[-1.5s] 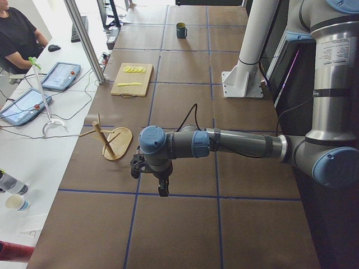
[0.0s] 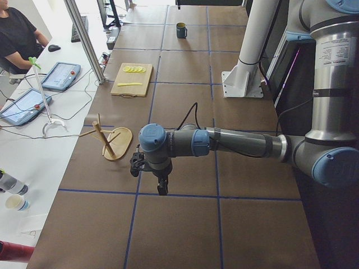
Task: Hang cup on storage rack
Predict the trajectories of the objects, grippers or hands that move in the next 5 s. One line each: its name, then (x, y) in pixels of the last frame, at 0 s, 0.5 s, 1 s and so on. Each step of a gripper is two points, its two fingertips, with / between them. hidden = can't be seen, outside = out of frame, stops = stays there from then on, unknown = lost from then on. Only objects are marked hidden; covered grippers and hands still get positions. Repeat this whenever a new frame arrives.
dark teal cup with yellow interior: (181, 30) (181, 30) (181, 30) (181, 30) (180, 31) (178, 31) (177, 40) (175, 61) (174, 70) (174, 76) (174, 77)
robot's right gripper: (180, 7)/(179, 3) (180, 9)/(179, 6) (179, 14)/(179, 11) (180, 22)/(180, 18) (182, 26)/(181, 22) (180, 25)/(180, 24) (176, 32)/(176, 32) (176, 56)/(176, 55) (173, 66)/(173, 66) (174, 70)/(174, 69) (174, 72)/(174, 71)

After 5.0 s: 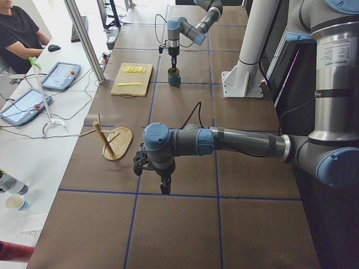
robot's left gripper: (168, 191)/(170, 171) (167, 185)/(169, 165) (161, 151)/(169, 135) (164, 119)/(174, 107) (169, 98)/(178, 90) (169, 87)/(179, 79) (174, 86)/(184, 79) (179, 84)/(188, 78) (177, 84)/(185, 77) (175, 84)/(182, 78) (175, 84)/(181, 80)
robot's right gripper: (174, 72)/(174, 70) (171, 67)/(172, 62) (165, 45)/(167, 42) (164, 31)/(168, 28) (168, 22)/(170, 19) (170, 16)/(171, 12) stops

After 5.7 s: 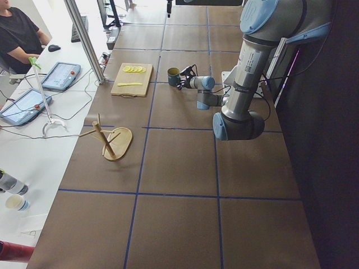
dark teal cup with yellow interior: (174, 77) (173, 75) (169, 70) (159, 67) (140, 77) (123, 87) (106, 98) (98, 105) (99, 109) (99, 112) (99, 114)
robot's left gripper: (175, 85)/(180, 81) (178, 84)/(179, 82) (176, 76)/(178, 74) (166, 75)/(168, 72) (148, 82)/(148, 79) (129, 90)/(127, 87) (113, 96)/(111, 94) (107, 97)/(103, 96) (107, 102)/(104, 101) (108, 106)/(104, 106) (108, 109)/(104, 109)

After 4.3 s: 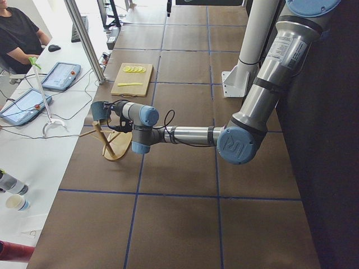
dark teal cup with yellow interior: (99, 112) (99, 114) (99, 116) (100, 118) stops
robot's left gripper: (108, 105)/(105, 105) (107, 108)/(104, 107) (108, 110)/(105, 110) (110, 114)/(106, 114) (117, 113)/(103, 112) (125, 115)/(111, 106) (128, 137)/(124, 120) (125, 170)/(128, 152) (121, 196)/(127, 178) (128, 204)/(133, 185) (155, 192)/(157, 172)
robot's right gripper: (169, 15)/(170, 11) (169, 15)/(170, 11) (169, 15)/(170, 11) (169, 15)/(170, 11) (169, 15)/(170, 11) (169, 15)/(170, 11) (169, 15)/(170, 11) (170, 14)/(170, 9) (172, 10)/(172, 6) (177, 5)/(176, 1) (182, 4)/outside

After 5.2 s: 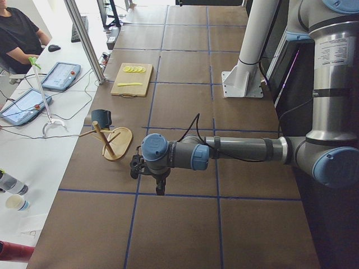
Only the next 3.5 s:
robot's left gripper: (162, 191)/(163, 171) (171, 192)/(172, 172) (172, 191)/(174, 170) (172, 193)/(174, 173) (171, 195)/(173, 175) stops

